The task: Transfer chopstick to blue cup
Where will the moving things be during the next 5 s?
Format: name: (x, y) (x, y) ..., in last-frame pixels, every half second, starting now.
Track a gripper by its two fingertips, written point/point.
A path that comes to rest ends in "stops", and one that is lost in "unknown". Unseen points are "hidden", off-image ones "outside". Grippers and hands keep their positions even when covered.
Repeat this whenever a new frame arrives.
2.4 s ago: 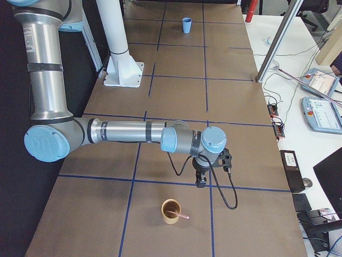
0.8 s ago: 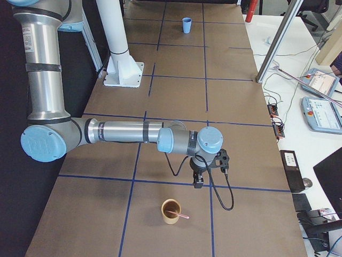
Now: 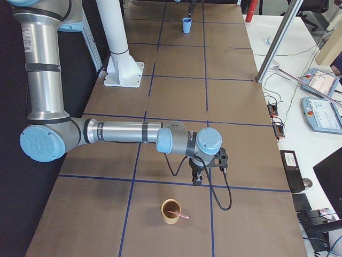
blue cup: (187, 25) (187, 25) (188, 27) (193, 33) (189, 46) (184, 60) (182, 69) stops
left gripper: (189, 17)/(190, 15) (187, 19)/(187, 17) (188, 22)/(188, 21) (192, 28)/(192, 26) (189, 41)/(189, 39) (184, 55)/(184, 53) (181, 64)/(181, 61) (182, 62)/(182, 59) (182, 59)/(182, 57) (182, 57)/(182, 55) (181, 55)/(181, 52)
right gripper: (197, 185)/(197, 182) (196, 185)/(196, 182) (196, 185)/(196, 181) (196, 183)/(196, 179) (196, 182)/(196, 178) (197, 181)/(197, 177) (195, 184)/(195, 180) (191, 194)/(191, 190) (185, 205)/(185, 201) (179, 217)/(180, 213) (172, 228)/(175, 224)

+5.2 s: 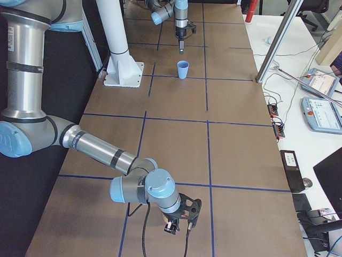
pink chopstick: hidden hidden hidden hidden hidden hidden (210, 48) (202, 51) (195, 55) (191, 58) (189, 62)
left gripper: (181, 54)/(181, 51) (181, 54)/(181, 51) (181, 53)/(181, 51) (181, 53)/(181, 50) (184, 45)/(184, 43) (187, 37)/(187, 35) (191, 30)/(191, 27) (192, 32)/(192, 29) (193, 33)/(193, 31) (194, 35)/(194, 33) (194, 36)/(194, 34)
right gripper: (170, 233)/(173, 229) (174, 220)/(176, 216) (177, 206)/(179, 203) (181, 193)/(182, 190) (190, 147)/(190, 145) (200, 98)/(200, 97) (208, 54)/(207, 53) (201, 56)/(200, 55) (194, 59)/(192, 57) (191, 62)/(189, 61) (190, 66)/(189, 64)

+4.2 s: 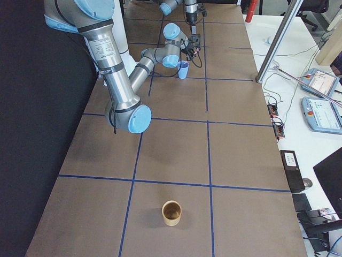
pink chopstick: (192, 56) (190, 60) (188, 63) (186, 66) hidden hidden (186, 66) stops
left gripper: (193, 34)/(193, 32) (194, 36)/(194, 33) (195, 37)/(195, 35) (196, 36)/(196, 33) (199, 23)/(199, 21) outside outside outside outside outside outside
right gripper: (191, 59)/(189, 58) (190, 64)/(189, 62) (190, 68)/(188, 66) (192, 78)/(191, 76) (207, 114)/(206, 111) (214, 165)/(212, 161) (216, 202)/(214, 198) (214, 205)/(212, 201) stops

